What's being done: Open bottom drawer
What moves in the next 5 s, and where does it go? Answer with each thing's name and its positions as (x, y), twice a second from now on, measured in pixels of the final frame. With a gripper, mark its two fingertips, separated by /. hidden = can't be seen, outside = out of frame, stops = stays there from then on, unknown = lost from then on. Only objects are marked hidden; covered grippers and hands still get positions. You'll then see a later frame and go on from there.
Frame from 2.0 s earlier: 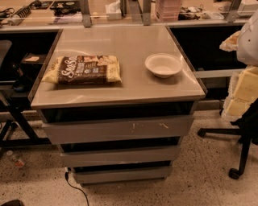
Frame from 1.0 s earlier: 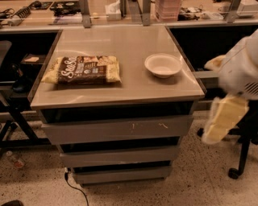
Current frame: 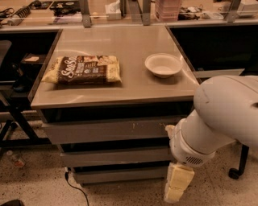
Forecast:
robot gripper with yellow fingers: (166, 128)/(170, 200) (164, 135)/(167, 204) (158, 152)/(158, 204) (155, 160)/(154, 204) (154, 164)/(152, 204) (152, 168)/(150, 204) (152, 169)/(149, 204) (150, 168)/(146, 204) (150, 168)/(144, 204) (150, 168)/(143, 204) (150, 167)/(142, 203)

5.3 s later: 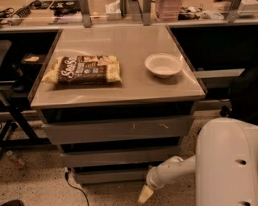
gray cabinet drawer: (123, 172) (123, 172) (123, 172) (123, 172) (123, 172) (123, 172) (123, 173) (123, 174) (123, 177) (123, 181) (123, 183)
robot gripper with yellow fingers: (150, 166)/(141, 202) (152, 165)/(141, 199) (153, 165)/(141, 198) (150, 165)/(139, 197) (147, 165)/(137, 197) (145, 165)/(135, 198) (145, 167)/(135, 200) (145, 169)/(136, 202) (146, 171)/(136, 204) (146, 179)/(140, 204) (148, 183)/(142, 204)

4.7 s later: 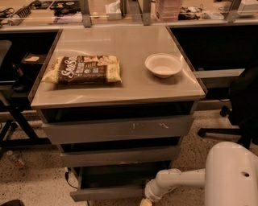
gray cabinet drawer: (123, 182) (124, 184) (124, 187) (124, 187) (124, 187) (124, 188) (124, 190) (125, 195) (125, 198) stops
robot gripper with yellow fingers: (146, 181)/(141, 204) (148, 183)/(143, 204) (150, 185)/(144, 204) (147, 182)/(142, 204) (148, 182)/(143, 204) (150, 184)/(146, 204) (153, 192)/(148, 204) (162, 200)/(157, 204) (166, 204)/(161, 204) (165, 203)/(160, 204) outside

